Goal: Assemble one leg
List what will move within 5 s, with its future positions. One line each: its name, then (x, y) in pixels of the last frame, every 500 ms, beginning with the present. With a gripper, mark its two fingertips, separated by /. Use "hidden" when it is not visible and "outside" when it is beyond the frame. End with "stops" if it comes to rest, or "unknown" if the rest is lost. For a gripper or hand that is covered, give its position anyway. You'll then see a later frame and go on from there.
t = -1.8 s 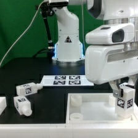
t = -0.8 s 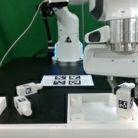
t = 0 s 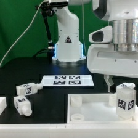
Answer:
gripper: (116, 93)/outside (112, 95)/outside (114, 96)/(137, 92) (121, 95)/(131, 93) (120, 95)/(133, 94) (123, 93)/(135, 95) (127, 92)/(137, 95) (119, 91)/outside (116, 93)/outside (114, 95)/outside (115, 96)/outside

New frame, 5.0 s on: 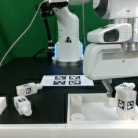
gripper: (115, 96)/outside (122, 96)/(133, 94) (121, 95)/(133, 95) (120, 94)/(132, 96) (122, 93)/(131, 97) (117, 92)/(137, 98) (114, 94)/outside (113, 96)/outside (121, 96)/(133, 95) (121, 95)/(133, 95) (120, 94)/(132, 96)

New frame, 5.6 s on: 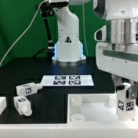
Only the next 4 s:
white table leg: (126, 106) (126, 106) (126, 106) (126, 106) (126, 106) (126, 106) (122, 106) (116, 106) (113, 106)
white square tabletop: (103, 111) (103, 111) (103, 111) (103, 111) (103, 111) (103, 111) (100, 110) (95, 110) (92, 109)
gripper: (122, 93)/(130, 97) (116, 92)/outside (116, 94)/outside (114, 96)/outside (121, 95)/(132, 94) (121, 95)/(133, 95) (116, 95)/(128, 96) (108, 93)/(121, 96) (103, 81)/(129, 86)

